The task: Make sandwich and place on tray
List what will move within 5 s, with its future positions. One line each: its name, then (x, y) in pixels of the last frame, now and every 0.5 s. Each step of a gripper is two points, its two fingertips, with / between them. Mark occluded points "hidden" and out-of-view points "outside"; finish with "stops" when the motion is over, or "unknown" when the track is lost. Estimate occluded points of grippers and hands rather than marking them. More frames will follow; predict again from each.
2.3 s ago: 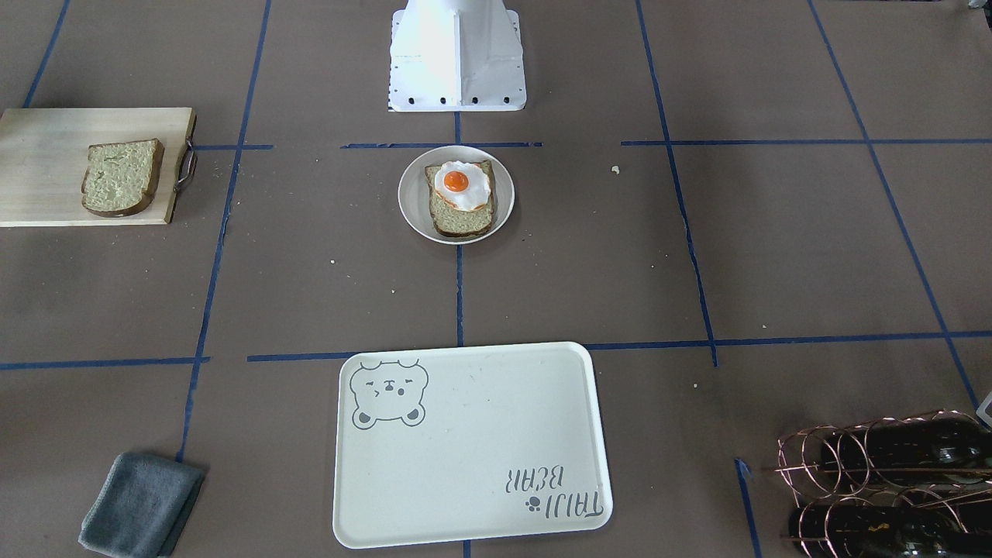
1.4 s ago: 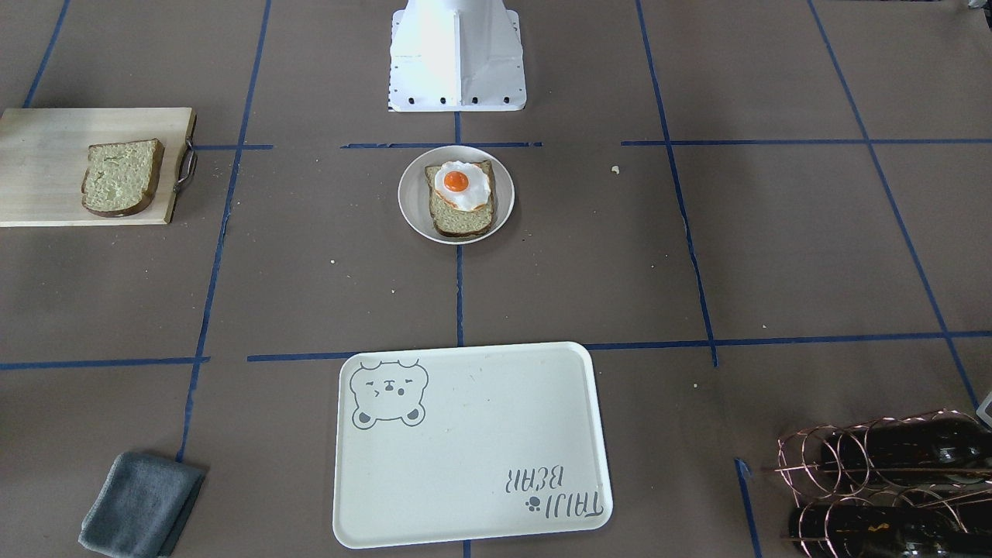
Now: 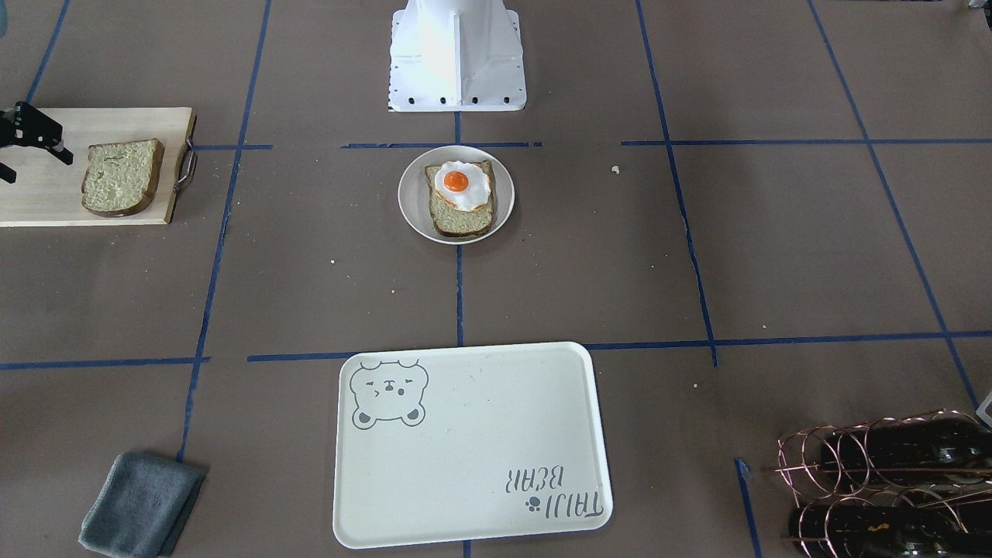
plain bread slice: (122, 177) (122, 177) (122, 177) (122, 177) (122, 177) (122, 177) (122, 177) (125, 174) (127, 171) (231, 171) (336, 171)
robot's right gripper: (71, 162)/(18, 179) (88, 164)/(37, 180) (115, 165)/(71, 175) (113, 169)/(77, 177) (109, 173)/(80, 178) (105, 174)/(82, 178) (95, 176)/(90, 177) (94, 175)/(90, 175) (96, 165)/(93, 166) (132, 164)/(130, 165) (302, 170)/(299, 172)

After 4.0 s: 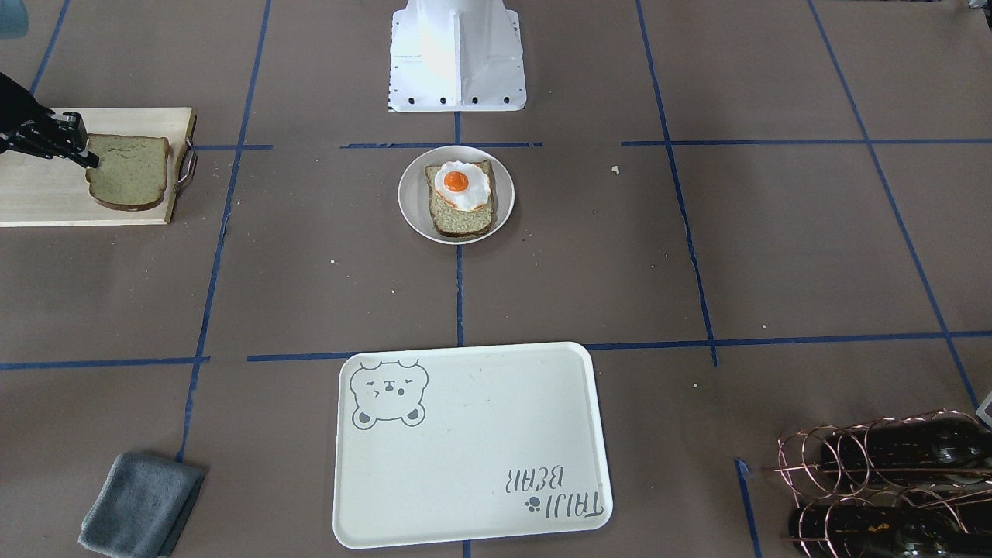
plain bread slice: (127, 171) (231, 171) (336, 171) (440, 171) (450, 175) (456, 180) (463, 184) stops
robot's left gripper: outside outside outside outside outside outside outside outside outside (980, 176)/(931, 147) (804, 176)/(759, 149)
robot's right gripper: (96, 165)/(93, 166) (132, 164)/(130, 165) (302, 170)/(299, 172) (414, 166)/(411, 167) (437, 173)/(434, 174) (441, 176)/(438, 177) (438, 178)/(435, 179) (440, 177)/(431, 180) (447, 167)/(412, 179) (357, 168)/(320, 178) (274, 182)/(239, 187)

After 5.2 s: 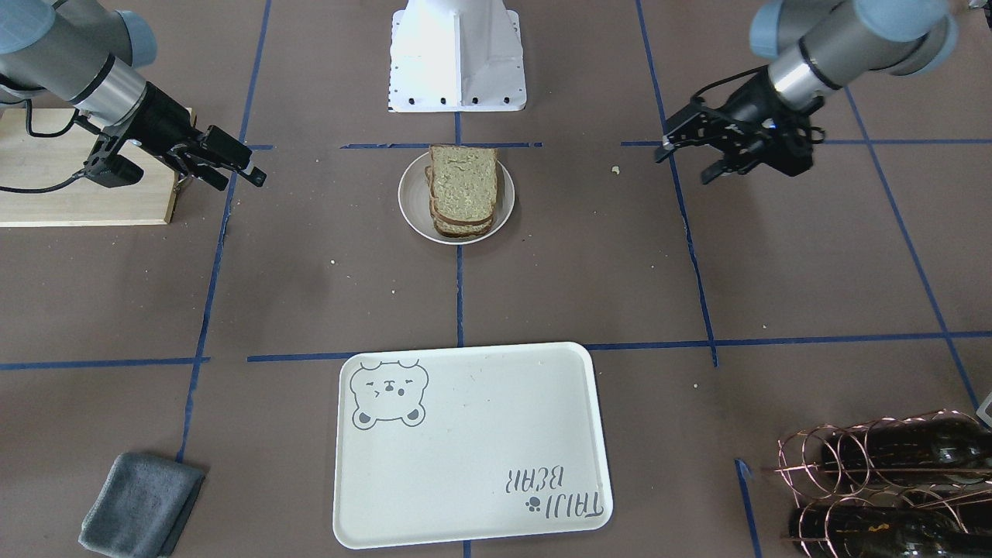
plain bread slice: (463, 184) (463, 184) (463, 184) (463, 184) (463, 184) (463, 184) (462, 184) (460, 184) (456, 221) (452, 286) (447, 351)
round white plate: (456, 195) (456, 195) (456, 195) (456, 195) (456, 195) (456, 195) (455, 196) (452, 196) (450, 233) (447, 299) (445, 365)
bread slice with egg topping: (460, 198) (460, 198) (460, 198) (460, 198) (460, 198) (460, 198) (459, 199) (457, 200) (454, 235) (451, 297) (448, 360)
robot's left gripper: (699, 181)/(655, 160) (564, 182)/(538, 178) (536, 190)/(515, 188) (523, 191)/(507, 189) (518, 190)/(503, 189) (513, 192)/(500, 191) (506, 195)/(498, 194) (502, 197)/(496, 196) (493, 189)/(490, 189) (481, 202)/(479, 202) (470, 303)/(468, 305)
robot's right gripper: (263, 184)/(228, 187) (257, 185)/(223, 188) (232, 190)/(196, 193) (193, 190)/(150, 199) (154, 188)/(104, 203) (114, 183)/(59, 201) (109, 183)/(54, 200) (110, 183)/(54, 200) (110, 182)/(55, 200) (107, 182)/(52, 199) (99, 177)/(44, 195)

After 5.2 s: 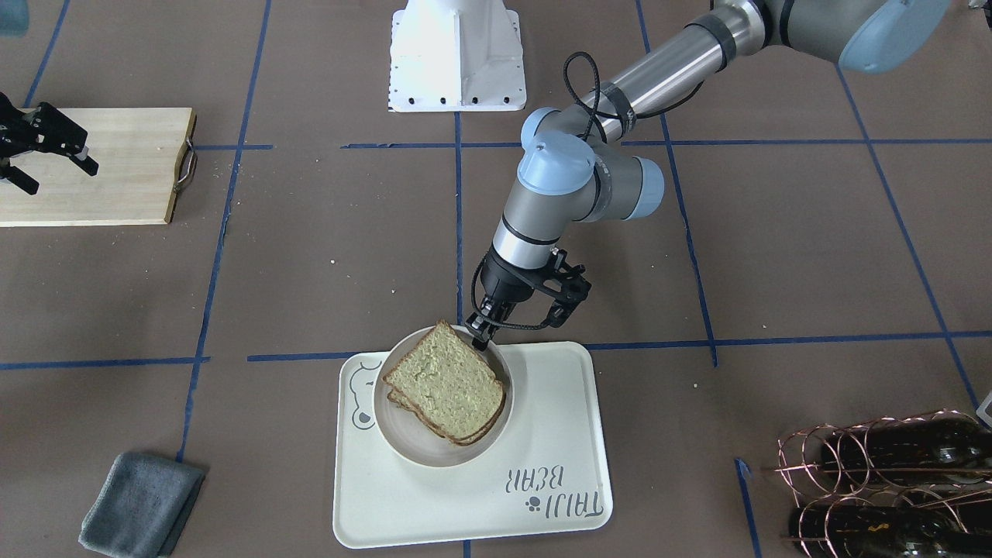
plain bread slice: (445, 383) (448, 400) (451, 415) stops
round white plate: (443, 397) (446, 414) (448, 429) stops
bread slice with egg topping: (446, 391) (448, 407) (449, 423) stops
robot's left gripper: (477, 349)/(475, 351) (483, 377)/(482, 379) (483, 380)/(476, 387) (505, 350)/(491, 362) (592, 269)/(576, 273) (796, 228)/(775, 223) outside outside outside outside outside
robot's right gripper: (95, 173)/(40, 190) (94, 171)/(39, 188) (95, 171)/(39, 189) (93, 172)/(38, 189) (79, 176)/(23, 190) (37, 169)/outside outside outside outside outside outside

